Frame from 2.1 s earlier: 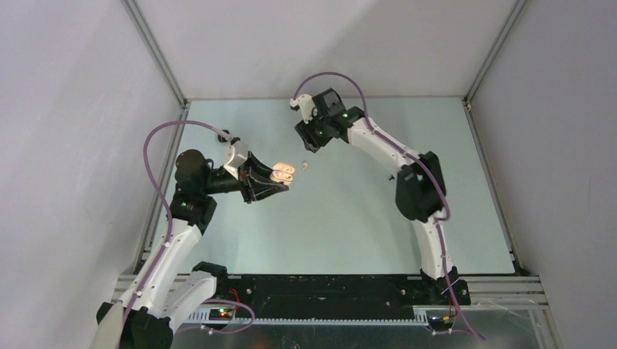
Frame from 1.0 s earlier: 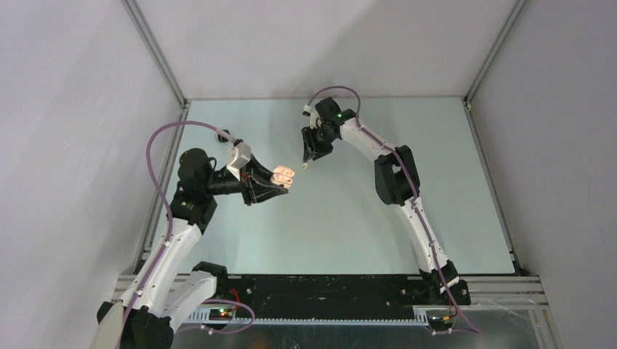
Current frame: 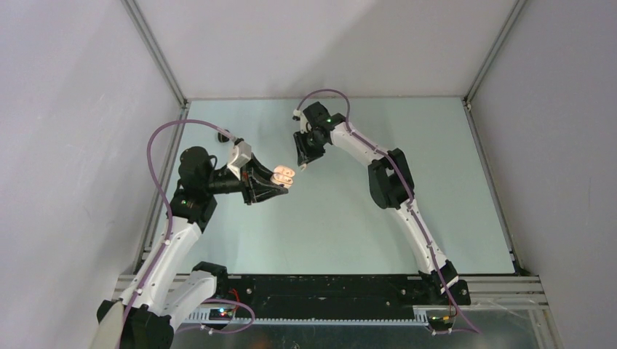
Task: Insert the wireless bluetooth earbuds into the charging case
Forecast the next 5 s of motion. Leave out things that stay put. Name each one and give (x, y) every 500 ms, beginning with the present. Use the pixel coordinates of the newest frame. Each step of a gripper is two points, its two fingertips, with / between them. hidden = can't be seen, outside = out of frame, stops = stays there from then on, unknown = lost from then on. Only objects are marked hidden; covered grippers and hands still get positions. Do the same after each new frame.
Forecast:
pale pink charging case: (282, 176) (282, 173) (282, 170) (281, 166) (290, 162) (300, 159) (300, 160) (300, 160) (297, 160) (294, 158) (287, 156)
pale pink earbud: (304, 166) (310, 152) (317, 135) (324, 119) (320, 134) (309, 156) (308, 156) (306, 156) (304, 156) (301, 156) (294, 178)
robot's left gripper: (287, 183)/(288, 189) (287, 183)/(288, 189) (287, 182)/(288, 188) (288, 171)/(289, 176) (306, 167)/(306, 171) (308, 166)/(308, 171) (308, 167)/(308, 172) (308, 167)/(308, 172) (304, 166)/(304, 170) stops
robot's right gripper: (299, 165)/(305, 163) (300, 165)/(304, 164) (303, 166)/(305, 165) (322, 113)/(325, 111) (337, 121)/(340, 118) (309, 152)/(311, 148) (306, 150)/(308, 146) (303, 150)/(305, 146) (303, 150)/(305, 147) (298, 154)/(299, 151) (300, 149)/(300, 149)

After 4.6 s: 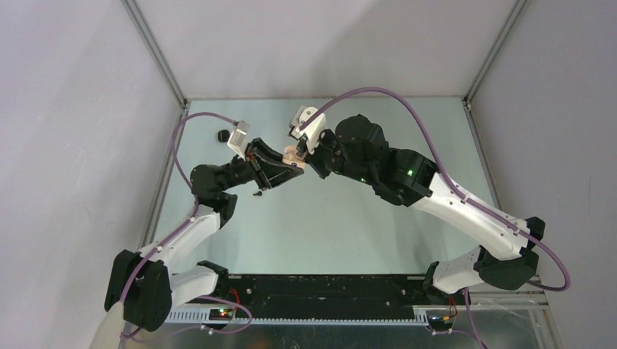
pale pink charging case: (294, 158) (286, 156) (278, 154) (271, 156) (269, 156) (268, 156) (268, 156) (268, 156) (271, 157) (285, 159) (291, 160)
pale pink earbud: (300, 156) (293, 182) (286, 204) (286, 204) (286, 204) (286, 205) (286, 206) (289, 200) (303, 173) (333, 142) (316, 158)
robot's left gripper: (303, 164)/(303, 168) (300, 162)/(300, 167) (285, 159)/(286, 163) (279, 161)/(280, 166) (278, 160)/(280, 166) (278, 161)/(279, 166) (278, 161)/(279, 167) (278, 161)/(279, 167) (278, 161)/(279, 166) (294, 164)/(294, 169) (300, 166)/(300, 170)
robot's right gripper: (297, 153)/(298, 151) (302, 148)/(302, 148) (350, 161)/(358, 151) (287, 179)/(292, 169) (283, 204)/(290, 191) (285, 205)/(292, 197) (283, 206)/(288, 200) (285, 204)/(286, 202) (304, 156)/(306, 153) (330, 131)/(333, 128) (314, 147)/(316, 143)

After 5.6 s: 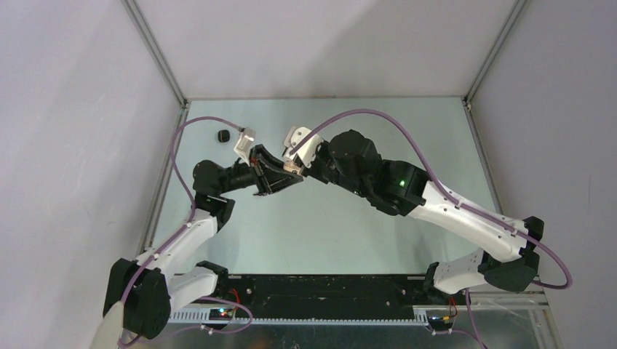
pale pink charging case: (293, 164) (293, 165) (292, 166) (291, 166) (290, 169) (288, 168) (286, 168) (286, 169) hidden hidden (281, 166)
pale pink earbud: (300, 169) hidden hidden hidden hidden hidden hidden hidden hidden hidden (286, 171)
robot's right gripper: (303, 156)/(305, 152) (302, 161)/(304, 157) (301, 163)/(303, 160) (301, 165)/(302, 161) (300, 167)/(302, 163) (296, 164)/(298, 160) (294, 163)/(296, 160) (293, 165)/(295, 161) (290, 166)/(292, 163) (286, 169)/(294, 155) (285, 176)/(296, 154)

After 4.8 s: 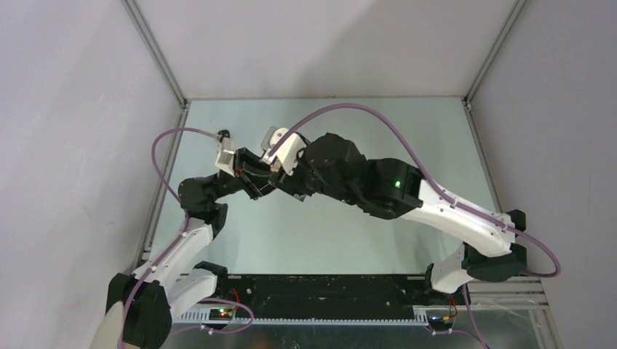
pale pink charging case: (280, 167) (282, 170) (284, 179) (286, 179) (287, 169) (294, 163) (307, 158) (324, 153) (332, 155) (339, 163) (348, 167)
robot's left gripper: (291, 169)/(292, 174) (290, 175)/(290, 181) (292, 182)/(291, 189) (294, 180)/(294, 187) (295, 173)/(296, 179) (297, 165)/(299, 169) (312, 163)/(314, 167) (331, 155)/(333, 158) (336, 161)/(339, 162) (343, 171)/(346, 170) (351, 175)/(354, 175)
robot's right gripper: (280, 177)/(291, 156) (298, 167)/(310, 148) (297, 164)/(308, 146) (304, 177)/(311, 156) (326, 183)/(335, 160) (364, 167)/(378, 151) (376, 163)/(391, 150) (390, 160)/(405, 150) stops

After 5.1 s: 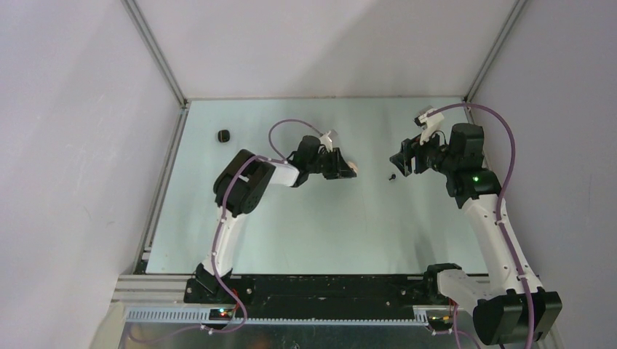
robot's left gripper: (353, 176)/(356, 175) (357, 178)/(363, 175) (350, 180)/(363, 177) (304, 152)/(320, 157) (216, 141)/(245, 154) (202, 169)/(231, 176) (196, 155)/(225, 157) (215, 130)/(239, 127) (206, 122)/(228, 115) (216, 140)/(237, 131) (223, 138)/(240, 128)
robot's right gripper: (391, 157)/(406, 148) (391, 157)/(406, 147) (390, 158)/(406, 148) (384, 163)/(405, 148) (382, 161)/(406, 146) (364, 167)/(387, 150) (377, 160)/(402, 146) (383, 159)/(408, 146) stops

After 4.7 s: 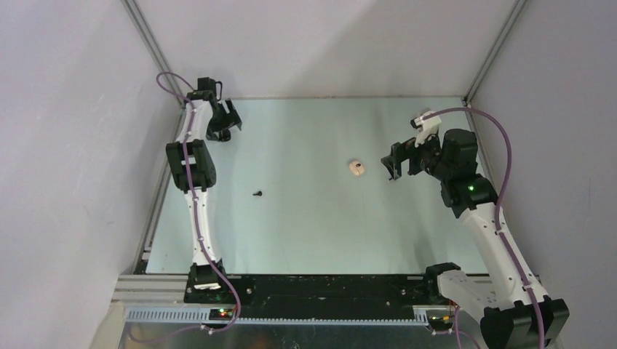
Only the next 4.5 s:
black charging case: (225, 135) (230, 131) (231, 130) (232, 130) (232, 129) (233, 129) (239, 131) (247, 136) (252, 143) (255, 147)
robot's left gripper: (220, 139)/(240, 129) (228, 136)/(243, 127) (233, 138)/(249, 128) (228, 130)/(247, 118) (222, 111)/(238, 96) (225, 124)/(239, 107) (235, 125)/(249, 109) (246, 129)/(261, 114) (259, 135)/(276, 122) (270, 141)/(289, 131)

